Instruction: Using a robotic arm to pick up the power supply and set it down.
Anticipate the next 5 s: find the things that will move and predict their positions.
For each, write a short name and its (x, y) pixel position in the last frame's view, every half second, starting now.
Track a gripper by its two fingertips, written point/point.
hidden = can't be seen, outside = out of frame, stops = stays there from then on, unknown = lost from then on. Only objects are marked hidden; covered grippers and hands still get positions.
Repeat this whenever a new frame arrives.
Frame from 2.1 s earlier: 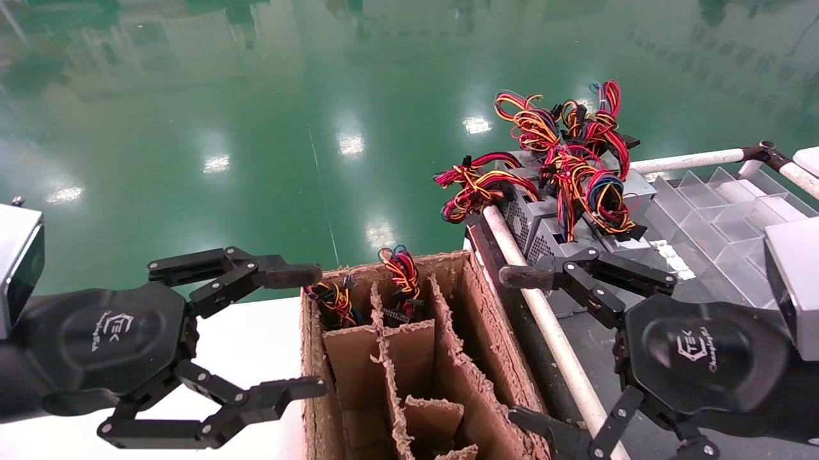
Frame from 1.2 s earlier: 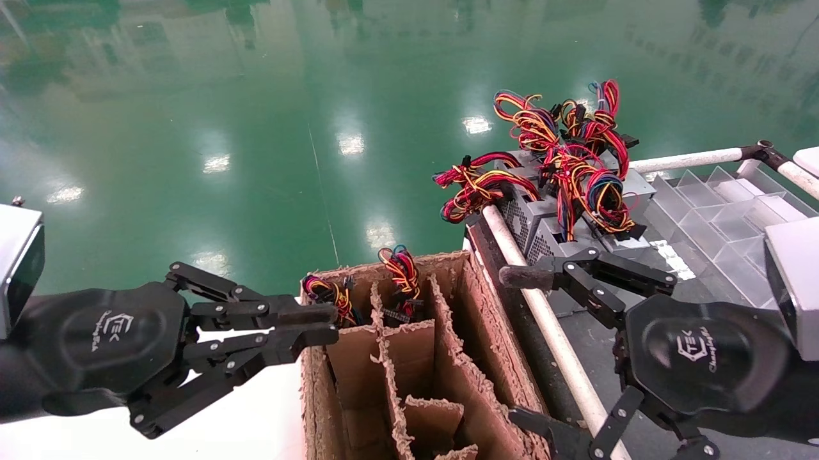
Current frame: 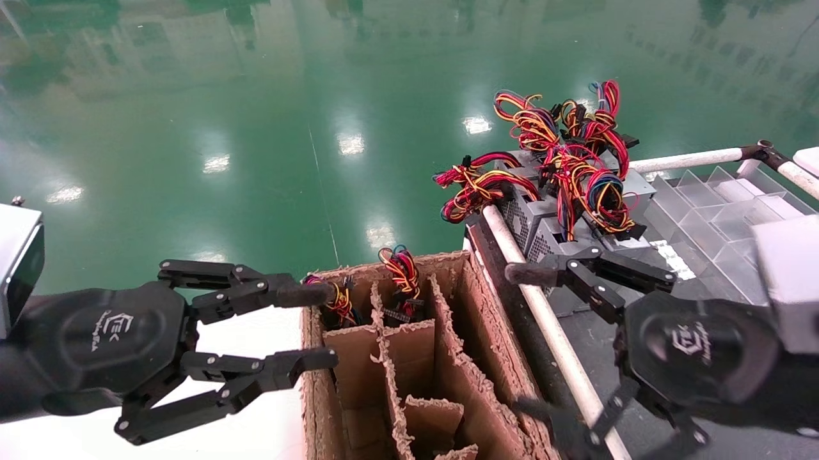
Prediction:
gray power supply with colored cables: (406, 319) (406, 319) (406, 319) (406, 319) (406, 319) (406, 319) (406, 319) (407, 319) (409, 316) (409, 309) (419, 252)
robot's left gripper: (336, 345)/(336, 306) (325, 378)/(325, 281) (312, 400)/(315, 268) stops
robot's right gripper: (495, 384)/(507, 286) (470, 311)/(492, 249) (443, 294)/(465, 240) (437, 290)/(458, 240) (402, 277)/(427, 234) (386, 277)/(412, 239) (385, 276)/(408, 243) (392, 272)/(405, 254) (399, 263)/(403, 258) (398, 238)/(400, 236) (416, 147)/(418, 145)

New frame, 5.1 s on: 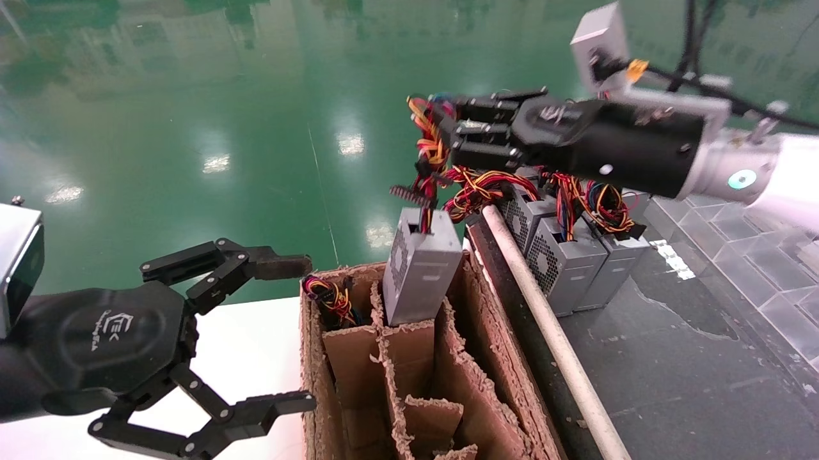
gray power supply with colored cables: (421, 238) (560, 158) (699, 77) (772, 163) (743, 235) (686, 257) (661, 240) (641, 231) stops
robot's right gripper: (425, 121)/(426, 119) outside outside outside outside (745, 138)/(748, 137) (686, 128)/(688, 126) (649, 121)/(651, 120) (641, 125)/(644, 123) (632, 145)/(643, 138) (642, 102)/(674, 79)

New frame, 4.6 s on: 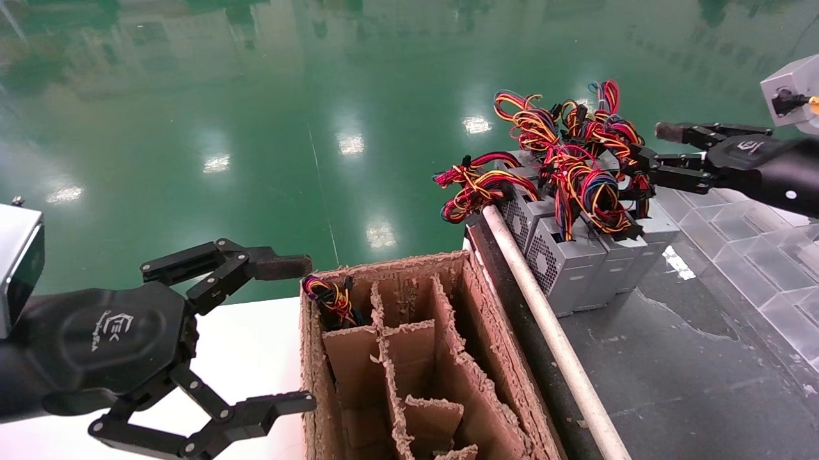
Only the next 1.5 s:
robot's right gripper: (632, 144)/(646, 134) (644, 94)/(679, 67) (611, 124)/(651, 81) (567, 185)/(599, 131)

